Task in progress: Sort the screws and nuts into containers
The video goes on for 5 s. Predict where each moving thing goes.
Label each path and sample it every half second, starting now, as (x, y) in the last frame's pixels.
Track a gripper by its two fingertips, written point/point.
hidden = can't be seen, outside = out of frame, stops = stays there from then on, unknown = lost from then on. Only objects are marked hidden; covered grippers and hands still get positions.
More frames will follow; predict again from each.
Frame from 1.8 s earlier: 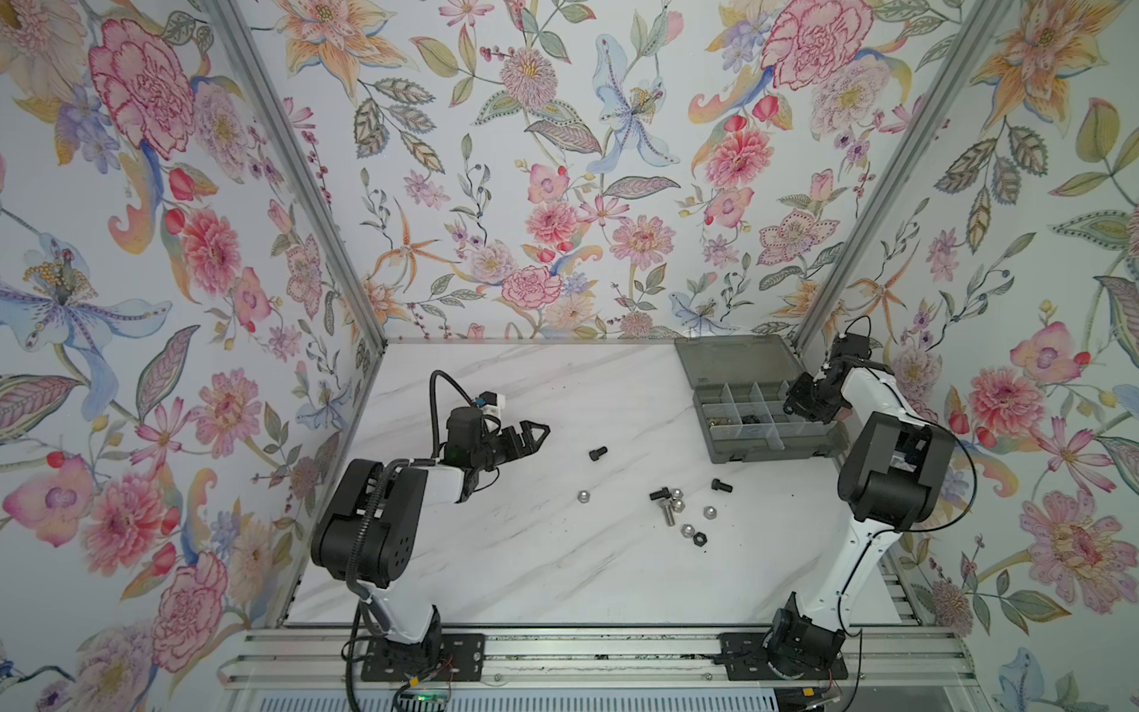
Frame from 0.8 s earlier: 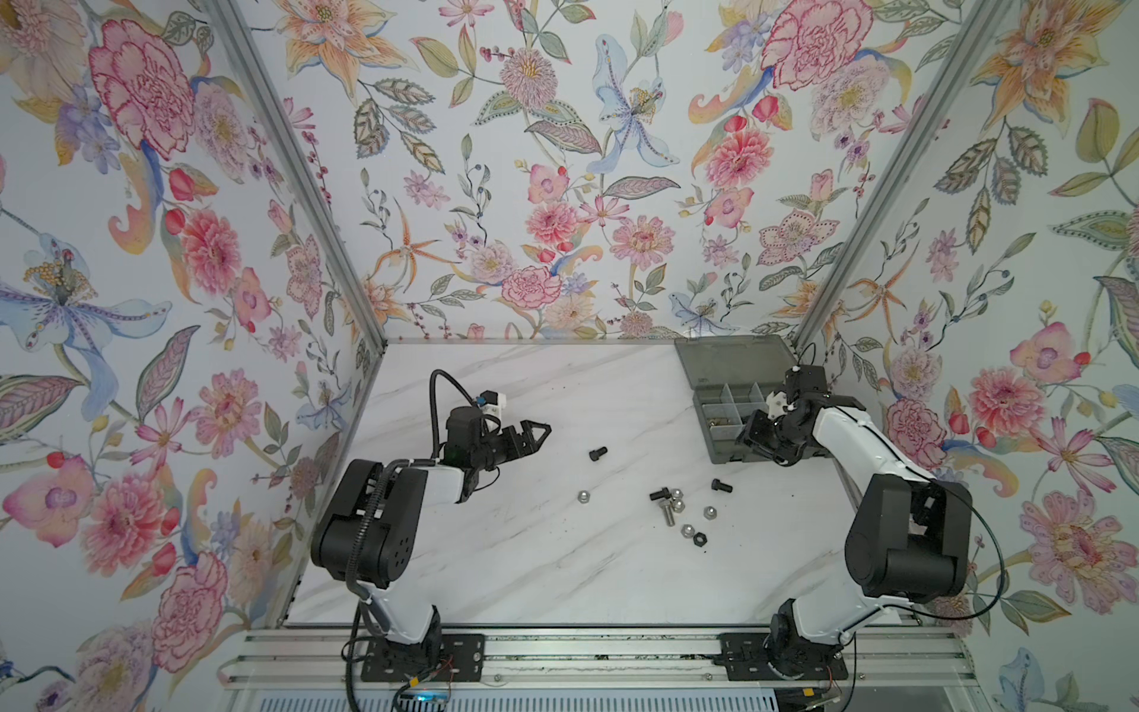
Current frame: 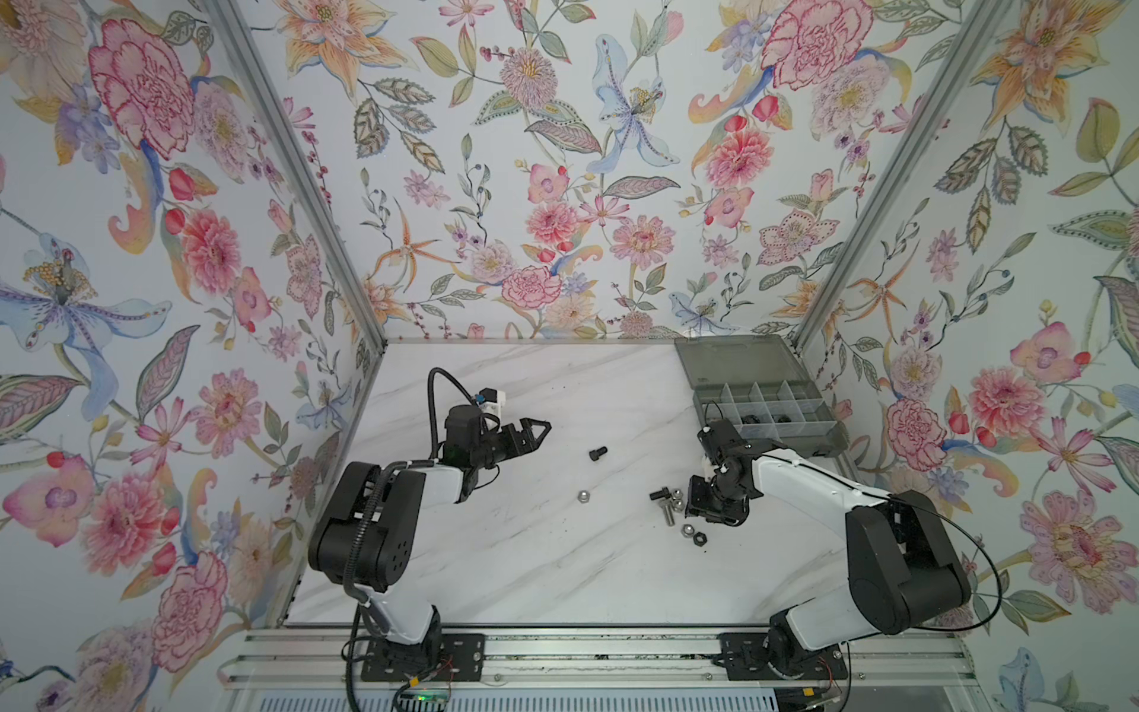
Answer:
black nut: (699, 538) (700, 539) (701, 541) (702, 541) (702, 541) (703, 541) (706, 543) (708, 545) (734, 503) (776, 433) (780, 425)
robot's right gripper: (687, 514)/(706, 519) (691, 532)/(711, 537) (694, 538)/(714, 544) (701, 531)/(721, 538) (703, 531)/(722, 539) (699, 534)/(718, 542) (701, 538)/(718, 545) (704, 540)/(715, 544) (705, 524)/(714, 528) (773, 427)/(781, 432) (796, 394)/(802, 400)

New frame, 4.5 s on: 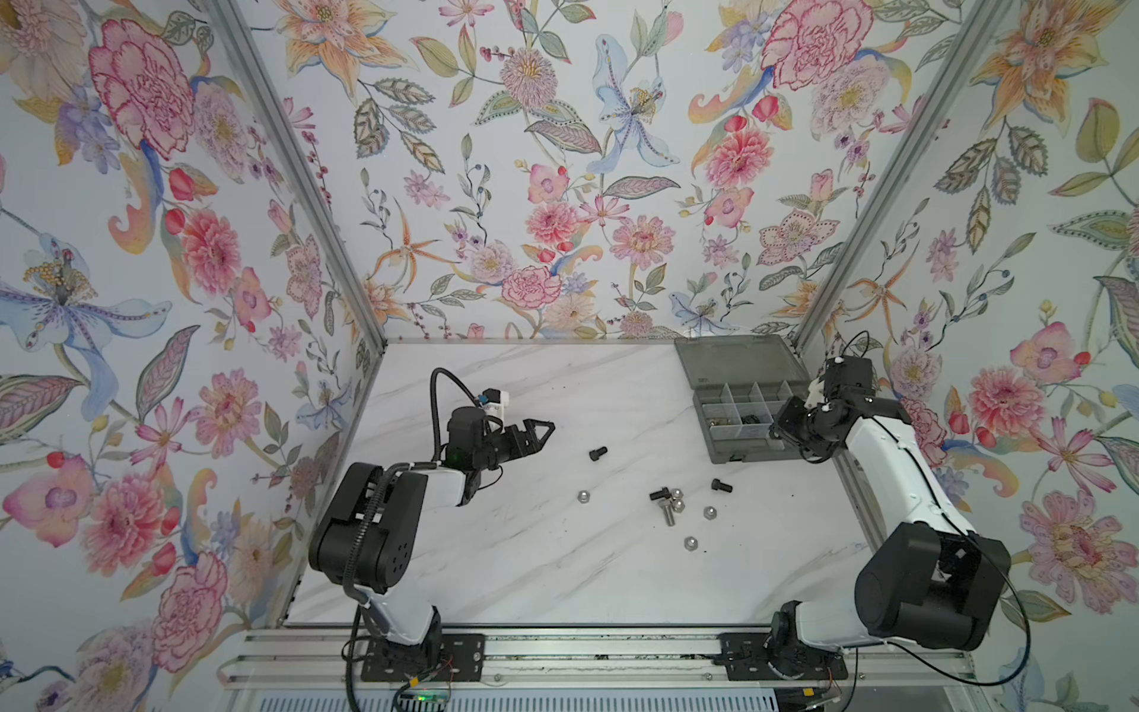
black nut: (776, 433) (780, 425) (783, 417) (787, 409) (785, 415) (783, 418) hidden (783, 418) stops
robot's right gripper: (773, 427)/(781, 432) (796, 394)/(802, 400) (787, 401)/(793, 406) (786, 401)/(793, 407) (783, 400)/(794, 409) (781, 394)/(795, 404) (718, 452)/(736, 460) (705, 500)/(726, 508) (696, 508)/(717, 514) (702, 510)/(716, 514) (706, 510)/(714, 513)

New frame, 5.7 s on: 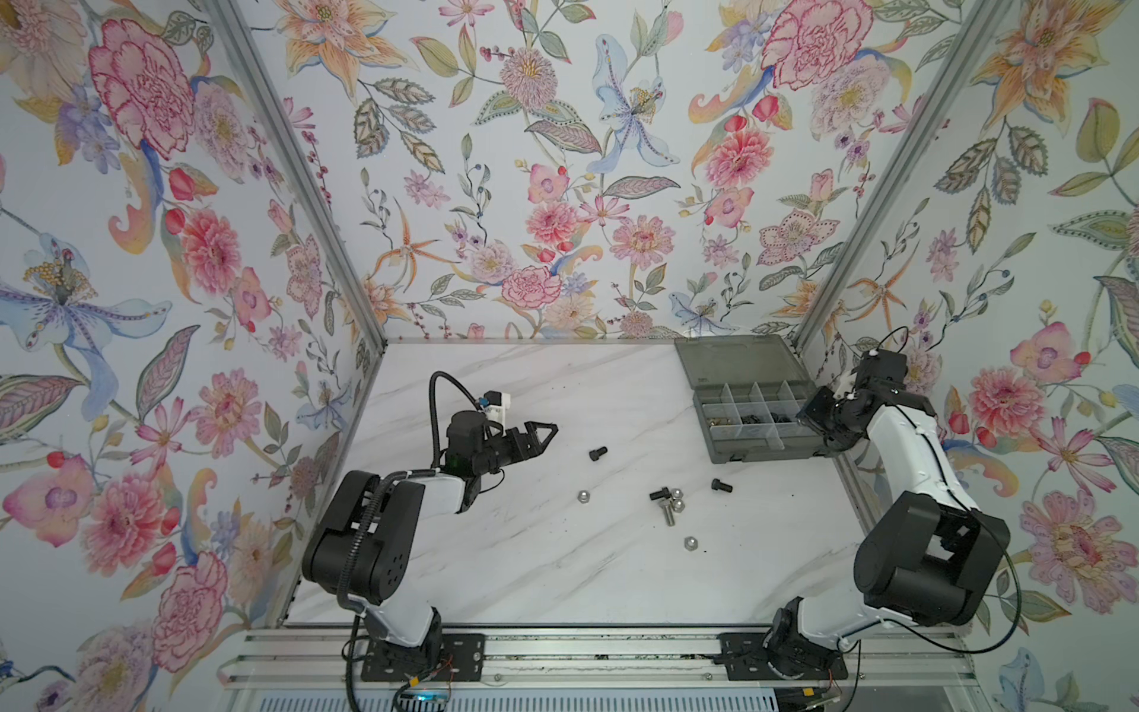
robot's right gripper: (800, 415)/(808, 421) (829, 396)/(834, 402) (818, 398)/(824, 404) (812, 403)/(818, 409) (810, 401)/(819, 411) (812, 385)/(823, 395) (751, 440)/(767, 449) (713, 488)/(732, 496) (698, 509)/(719, 516) (683, 530)/(705, 536) (677, 535)/(699, 540)

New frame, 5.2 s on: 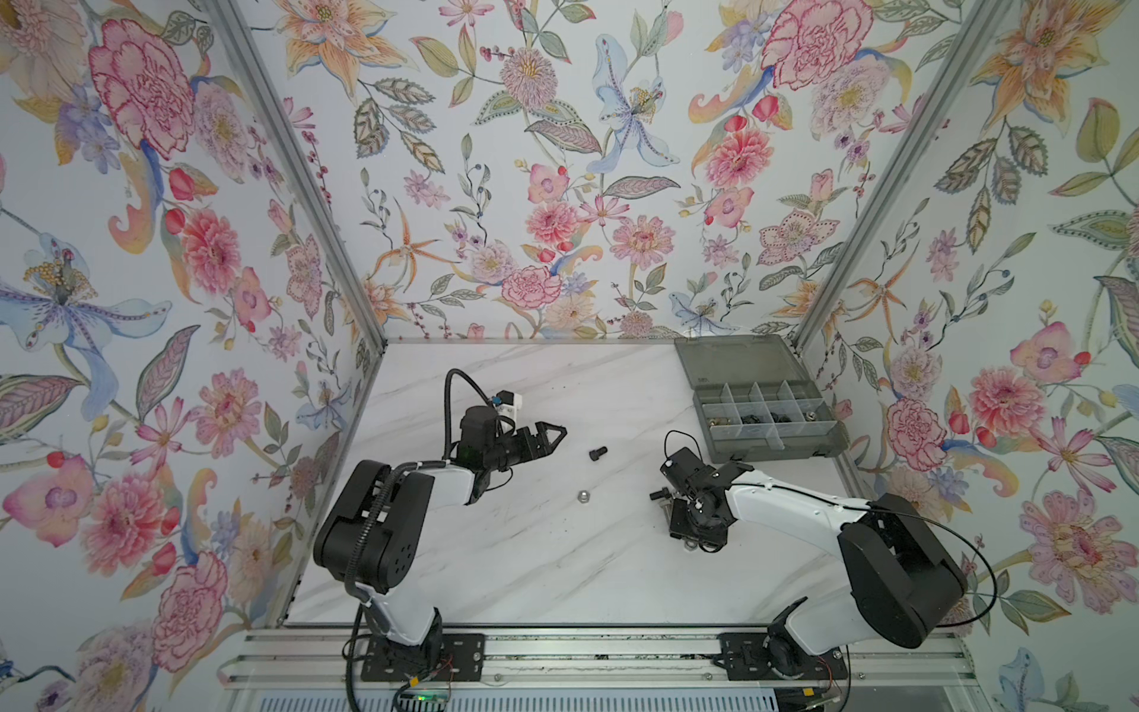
silver nut: (690, 543) (690, 543) (690, 543) hidden hidden hidden hidden hidden hidden hidden (817, 415)
robot's right gripper: (677, 535)/(699, 540) (677, 538)/(698, 543) (681, 540)/(697, 544) (679, 544)/(695, 547) (683, 545)/(692, 546) (718, 479)/(726, 484) (810, 416)/(817, 422) (822, 397)/(829, 403) (818, 406)/(825, 412) (814, 404)/(821, 411) (811, 398)/(823, 409)

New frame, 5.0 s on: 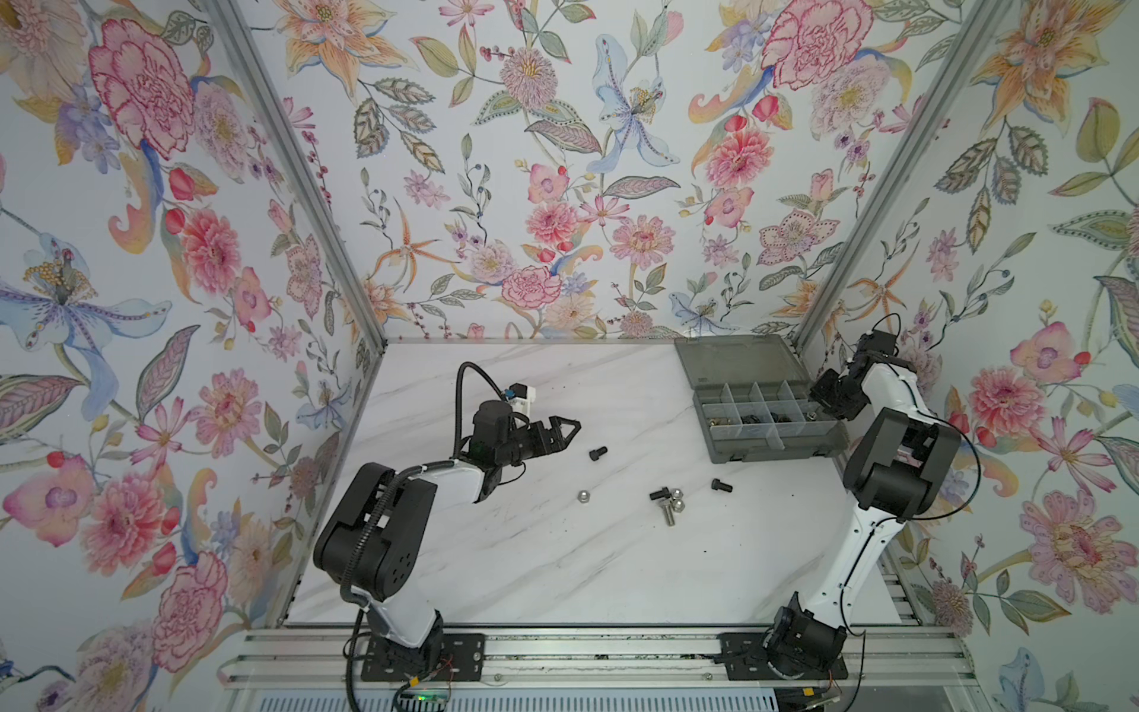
robot's right gripper: (811, 398)/(823, 409) (783, 401)/(797, 411) (692, 460)/(709, 465) (672, 500)/(691, 502) (674, 505)/(692, 506) (671, 506)/(689, 508) (671, 506)/(688, 507) (672, 507)/(688, 507) (672, 506)/(687, 505) (674, 506)/(683, 505) (722, 457)/(731, 460)

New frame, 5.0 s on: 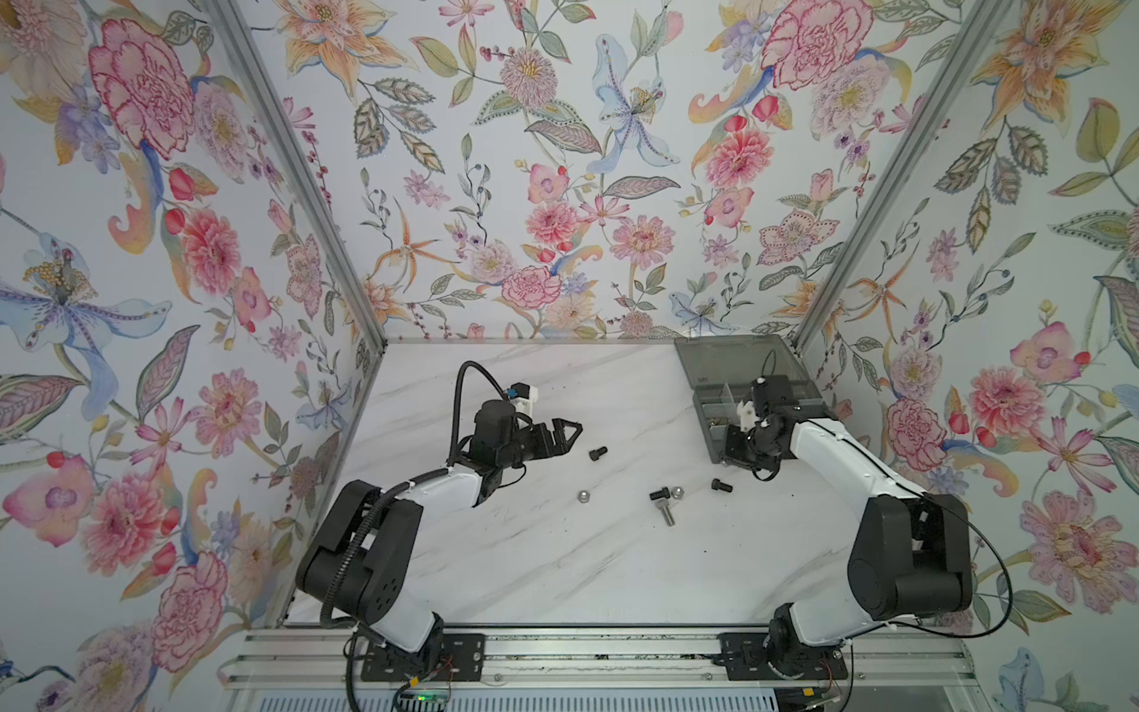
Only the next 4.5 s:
robot's right gripper: (722, 457)/(731, 460) (818, 404)/(826, 411) (816, 393)/(822, 399) (811, 399)/(818, 405) (809, 396)/(818, 405) (796, 384)/(811, 395) (711, 439)/(730, 447) (679, 469)/(699, 475) (669, 480)/(689, 485) (671, 491)/(689, 496)

